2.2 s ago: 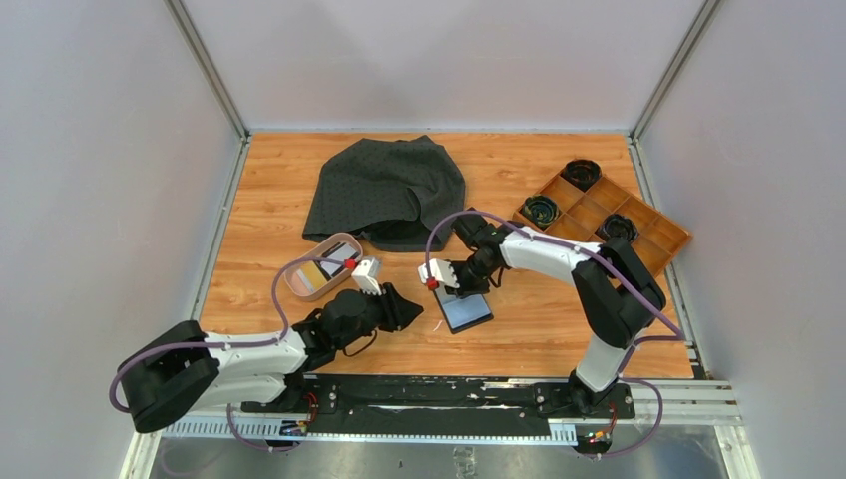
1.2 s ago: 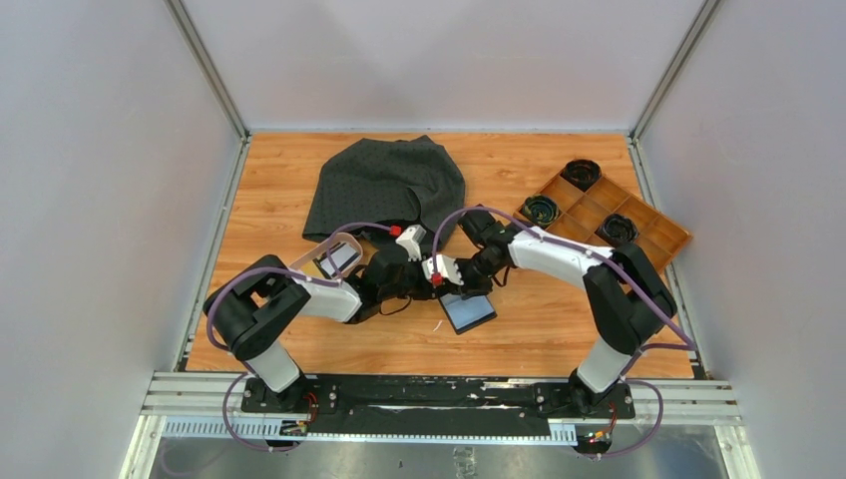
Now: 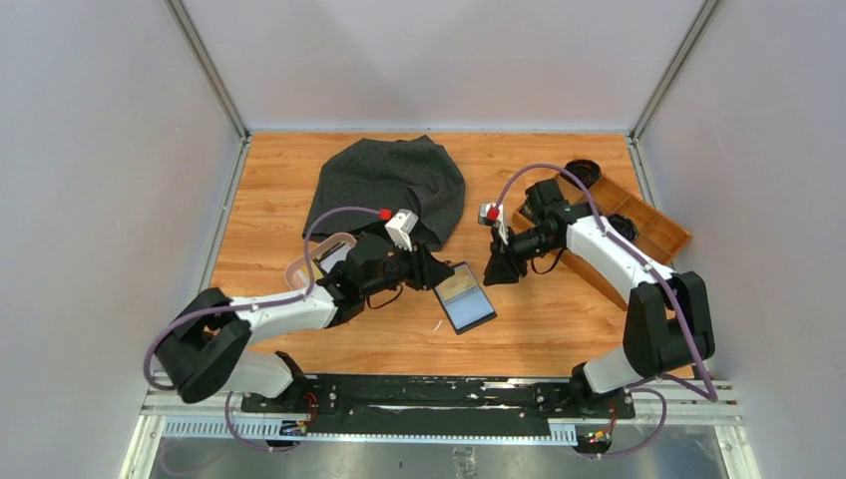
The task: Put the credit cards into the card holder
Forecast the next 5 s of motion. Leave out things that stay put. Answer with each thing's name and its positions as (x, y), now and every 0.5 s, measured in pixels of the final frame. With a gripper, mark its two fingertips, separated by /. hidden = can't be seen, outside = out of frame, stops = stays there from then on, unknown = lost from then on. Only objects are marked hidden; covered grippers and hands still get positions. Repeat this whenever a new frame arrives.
black card holder with blue sleeves: (464, 298) (463, 298) (463, 299) (465, 309) (468, 321) (469, 327) (469, 327) (459, 322) (446, 305) stops
robot's left gripper: (445, 267)/(453, 270) (389, 270)/(411, 281) (369, 289)/(392, 296) (363, 295)/(387, 300) (376, 302)/(398, 303) (380, 304)/(401, 305) (375, 295)/(396, 298) (368, 297)/(392, 300) (361, 249)/(387, 247) (370, 173)/(393, 159) (373, 170)/(397, 157)
robot's right gripper: (483, 283)/(484, 276) (475, 292)/(472, 270) (458, 281)/(455, 262) (460, 279)/(460, 268) (479, 306)/(484, 294) (490, 288)/(493, 268) (502, 326)/(501, 325) (491, 354)/(490, 354) (462, 333)/(460, 330) (490, 307)/(488, 300) (491, 308)/(489, 301)

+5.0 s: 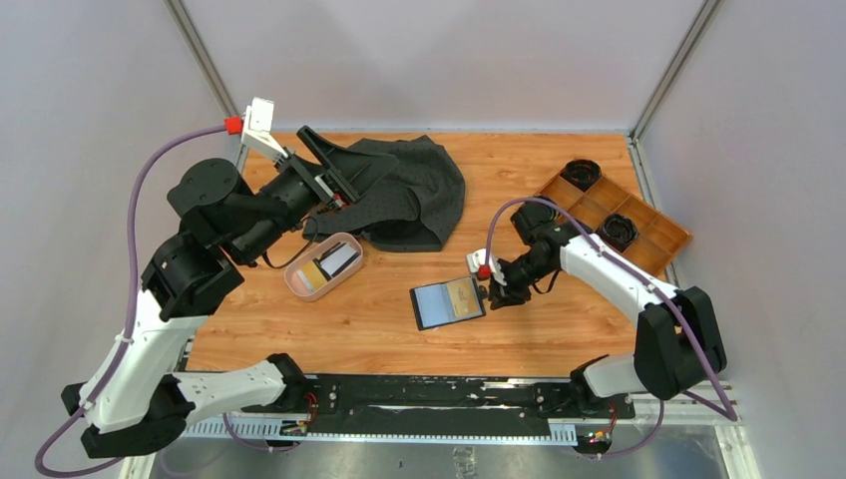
robot's left gripper: (372, 169)/(395, 157) (350, 200)/(387, 204) (330, 250)/(371, 258) (315, 248)/(356, 250) (310, 236)/(348, 236) (305, 249)/(344, 249) stops
robot's right gripper: (491, 308)/(489, 301) (495, 291)/(495, 281) (491, 263)/(503, 228) (486, 282)/(494, 250) stops

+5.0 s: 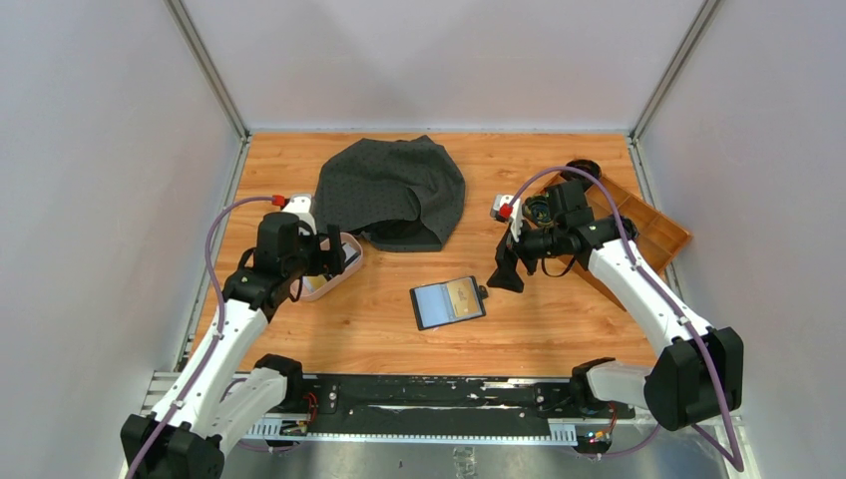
robot's left gripper: (306, 254)/(344, 253) (306, 254)/(344, 254) (306, 254)/(344, 254) (306, 253)/(345, 253) (311, 245)/(346, 243) (317, 262)/(339, 253) (319, 269)/(338, 259) (326, 269)/(343, 260) (334, 255)/(346, 248) (344, 249)/(353, 243) (349, 251)/(355, 246)

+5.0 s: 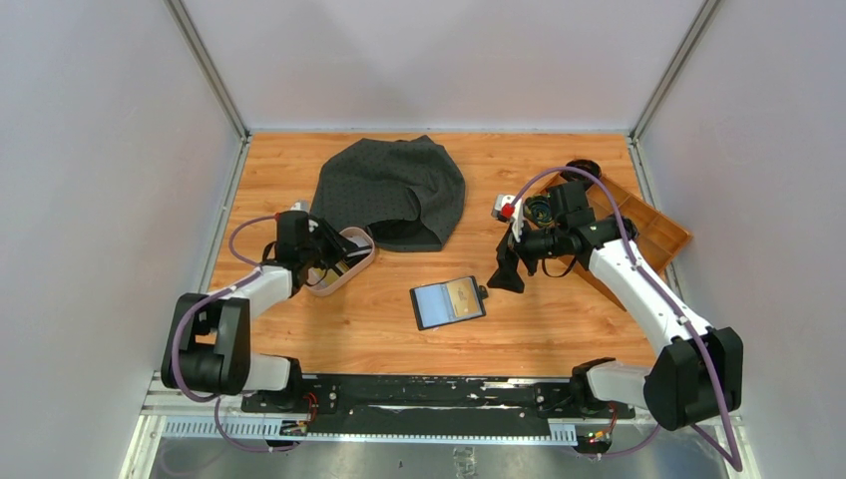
robot's left gripper: (349, 251)/(355, 245) (350, 247)/(350, 247) (346, 257)/(355, 251) (351, 251)/(360, 242) (354, 243)/(354, 243) (350, 245)/(354, 240) (352, 249)/(356, 245) (348, 242)/(352, 238) (346, 248)/(349, 245) (342, 251)/(344, 249) (339, 255)/(339, 255)

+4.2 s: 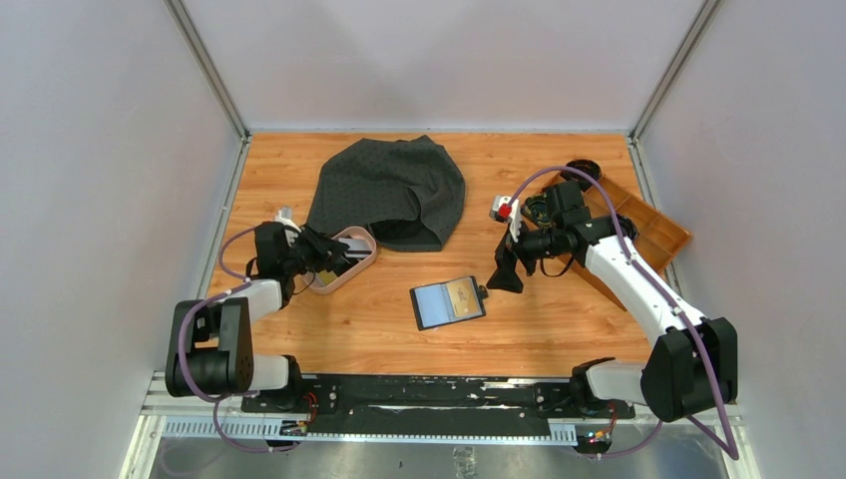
black credit card: (340, 261) (336, 259) (332, 258) (330, 258) (393, 283) (442, 307) (459, 316) (461, 310) (463, 304) stops
robot's left gripper: (345, 248)/(347, 245) (341, 253)/(343, 251) (333, 256)/(333, 256) (324, 255)/(324, 255) (373, 273)/(373, 273) (441, 315)/(441, 315) (455, 317)/(455, 317) (452, 300)/(458, 313) (398, 279)/(421, 306) (387, 289)/(415, 300) (388, 295)/(416, 302)
robot's right gripper: (487, 284)/(495, 254) (487, 284)/(495, 254) (487, 285)/(495, 254) (487, 285)/(495, 254) (489, 293)/(488, 252) (489, 324)/(475, 285) (473, 331)/(464, 306) (466, 319)/(466, 319) (469, 309)/(469, 309) (468, 300)/(468, 300) (465, 301)/(465, 301)

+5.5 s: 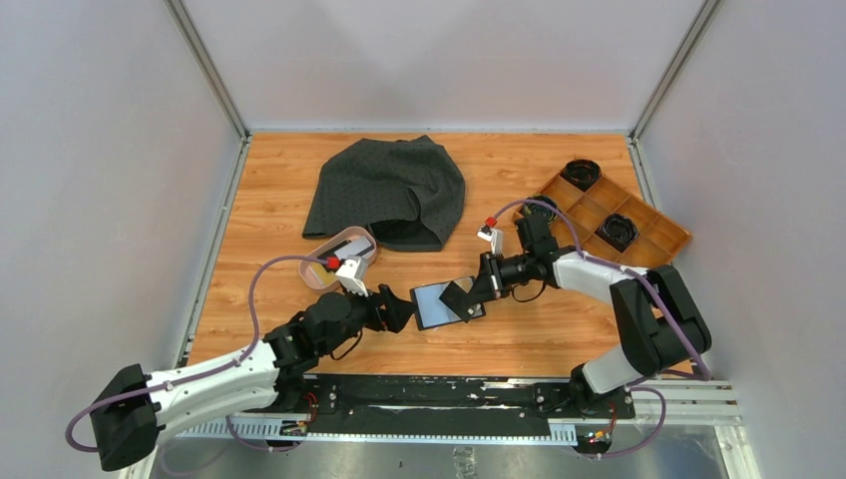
robot's left gripper: (389, 296)/(416, 302) (403, 297)/(422, 301) (416, 304)/(425, 306) (421, 305)/(426, 306) (424, 307)/(429, 307) (426, 307)/(431, 308) (426, 308)/(431, 308) (424, 308)/(430, 309) (423, 288)/(434, 288) (446, 268)/(453, 267) (450, 268)/(457, 268)
robot's right gripper: (464, 302)/(464, 302) (467, 303)/(467, 303) (466, 301)/(466, 301) (460, 303)/(460, 303) (459, 299)/(459, 299) (455, 300)/(455, 300) (453, 305)/(455, 305) (451, 306)/(457, 306) stops

